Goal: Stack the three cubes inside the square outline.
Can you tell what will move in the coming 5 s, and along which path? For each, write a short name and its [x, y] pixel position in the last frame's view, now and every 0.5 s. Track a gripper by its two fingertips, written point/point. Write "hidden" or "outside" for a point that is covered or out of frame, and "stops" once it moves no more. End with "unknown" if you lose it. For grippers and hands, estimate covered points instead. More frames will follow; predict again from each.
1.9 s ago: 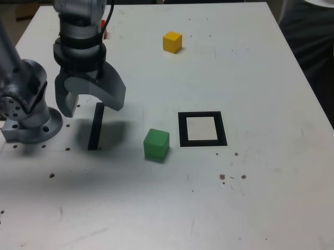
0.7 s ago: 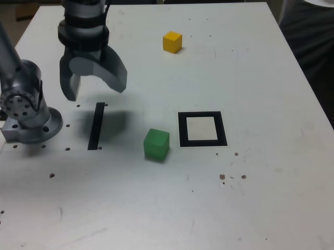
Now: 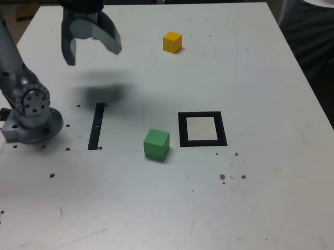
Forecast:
red cube: hidden [99, 30] [99, 30] [99, 30] [99, 30] [99, 30] [96, 30] [98, 29] [114, 35] [135, 46] [155, 65]
gripper: [119, 65]/[76, 60] [120, 43]/[79, 38] [116, 30]/[78, 24] [114, 34]/[79, 26] [114, 39]/[84, 32] [98, 36]/[89, 34] [99, 37]/[89, 35] [102, 36]/[92, 34] [121, 41]/[110, 39] [141, 53]/[130, 51] [161, 69]/[149, 65]

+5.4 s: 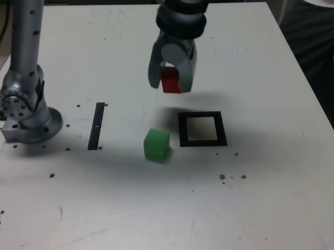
red cube: [171, 80] [188, 105] [198, 119] [202, 121] stops
gripper: [177, 91]/[164, 87] [193, 118]/[180, 114] [204, 131]/[191, 128] [233, 134]/[189, 123] [225, 106]/[180, 100] [201, 72]/[160, 66] [196, 49]/[157, 44] [196, 37]/[161, 31] [184, 38]/[153, 23] [187, 51]/[159, 36] [174, 51]/[164, 45]

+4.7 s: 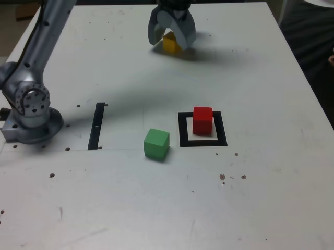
yellow cube: [172, 42] [172, 42] [170, 42] [173, 51] [176, 61] [182, 72] [198, 90] [204, 103] [205, 108] stops
gripper: [184, 57]/[160, 44] [174, 52]/[164, 47] [175, 52]/[165, 46] [185, 47]/[174, 42] [188, 62]/[176, 56] [188, 86]/[175, 80] [207, 103]/[192, 98] [213, 117]/[196, 112] [235, 125]/[190, 110] [235, 115]/[189, 103] [199, 110]/[153, 97]

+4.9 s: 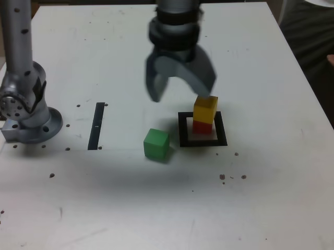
green cube: [157, 144] [157, 144] [157, 144] [157, 144] [157, 144] [153, 139] [150, 125] [162, 87] [183, 78] [199, 84] [203, 90]
gripper: [210, 108]/[164, 96] [183, 116]/[136, 100] [172, 137]/[129, 118] [172, 156]/[133, 136] [158, 154]/[141, 146] [155, 151]/[145, 146] [147, 131]/[137, 126] [161, 90]/[150, 85] [189, 84]/[178, 79] [203, 92]/[192, 87] [235, 111]/[191, 90]

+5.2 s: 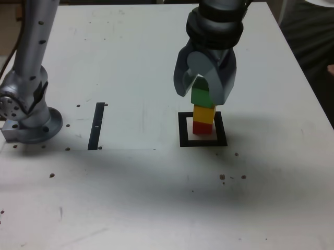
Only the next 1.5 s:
gripper: [234, 111]/[189, 90] [225, 98]/[178, 80] [170, 90]/[123, 76] [132, 119]/[86, 107]

